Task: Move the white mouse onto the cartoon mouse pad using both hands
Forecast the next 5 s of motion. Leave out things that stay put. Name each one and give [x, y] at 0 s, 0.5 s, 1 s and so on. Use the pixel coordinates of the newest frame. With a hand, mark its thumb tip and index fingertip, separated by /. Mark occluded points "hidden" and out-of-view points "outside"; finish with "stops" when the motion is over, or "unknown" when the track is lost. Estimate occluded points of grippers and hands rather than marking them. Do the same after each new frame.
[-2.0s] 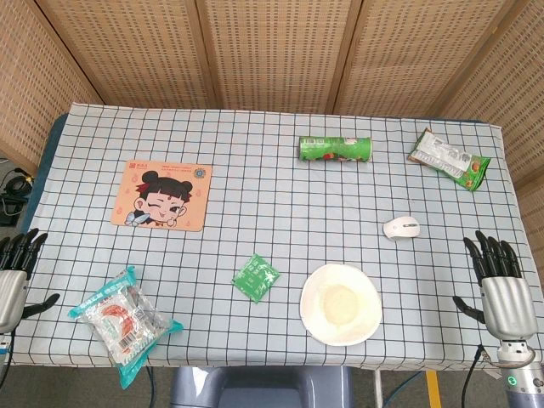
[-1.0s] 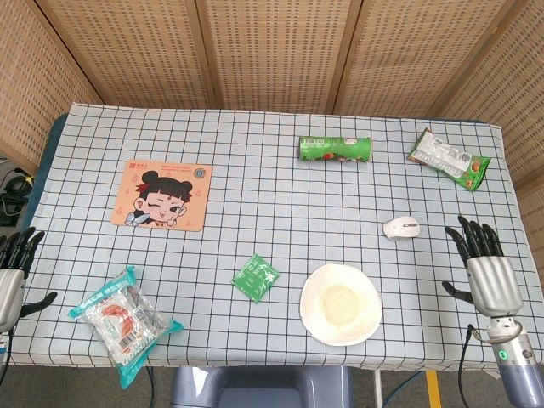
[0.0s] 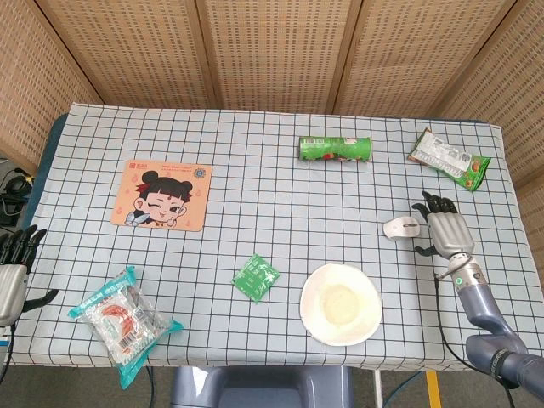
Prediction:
white computer mouse: [401, 227] [401, 227] [401, 227] [401, 228] [393, 221] [356, 207] [306, 207] [275, 211] [268, 216] [261, 223] [269, 223]
right robot hand: [416, 248]/[413, 206] [411, 246]/[407, 210] [405, 244]/[400, 210] [404, 240]/[400, 214] [397, 233]/[392, 207] [363, 218]/[354, 191] [315, 217]/[300, 191] [284, 220]/[265, 194] [277, 224]/[255, 202] [268, 232]/[243, 210] [272, 232]/[249, 208]

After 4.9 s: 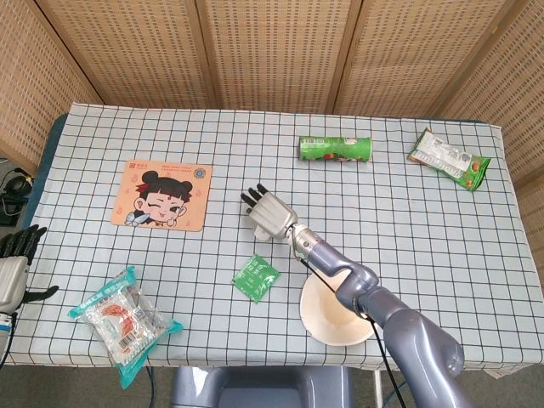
left robot hand: [57, 287]/[46, 228] [58, 287]/[46, 228] [68, 285]/[59, 225] [78, 274]/[74, 215] [99, 244]/[110, 186] [170, 202]/[191, 161] [229, 207]/[254, 185] [252, 217]/[279, 201] [263, 220]/[289, 208] [267, 221]/[293, 210] [277, 227]/[303, 216]
right robot hand: [271, 233]/[247, 211] [277, 227]/[255, 196] [359, 234]/[353, 192] [415, 244]/[421, 194] [428, 249]/[440, 201] [445, 242]/[464, 193] [455, 239]/[476, 190] [458, 238]/[479, 191] [462, 237]/[486, 190] stops

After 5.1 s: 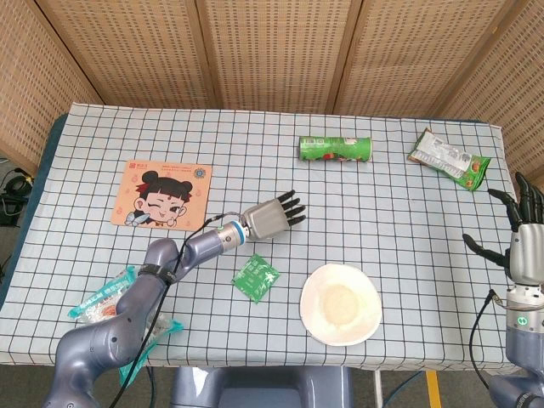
white computer mouse: hidden hidden [280, 221] [280, 221] [276, 226] [258, 220] [207, 212] [176, 207] [168, 205] stops
left robot hand: [279, 228]/[305, 218] [282, 225]/[309, 214] [279, 219]/[305, 207] [274, 220]/[301, 212] [269, 224]/[294, 217] [250, 217]/[275, 212] [197, 210]/[224, 203] [165, 208]/[193, 197] [157, 206]/[183, 197] [153, 212]/[190, 189] [151, 216]/[192, 186]

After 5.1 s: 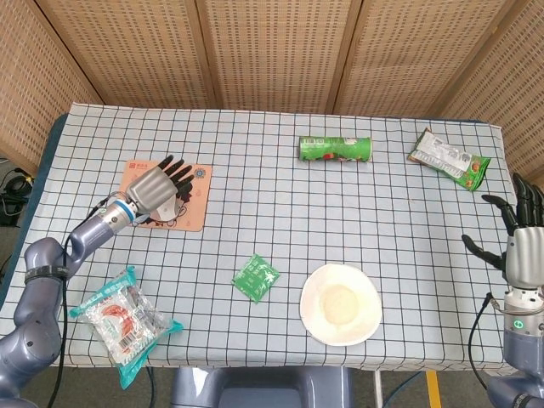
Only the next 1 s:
left robot hand: [150, 217]/[192, 186] [161, 213]/[184, 174] [133, 258]/[132, 206]
right robot hand: [462, 236]/[482, 196] [458, 241]/[476, 198] [453, 254]/[469, 206]

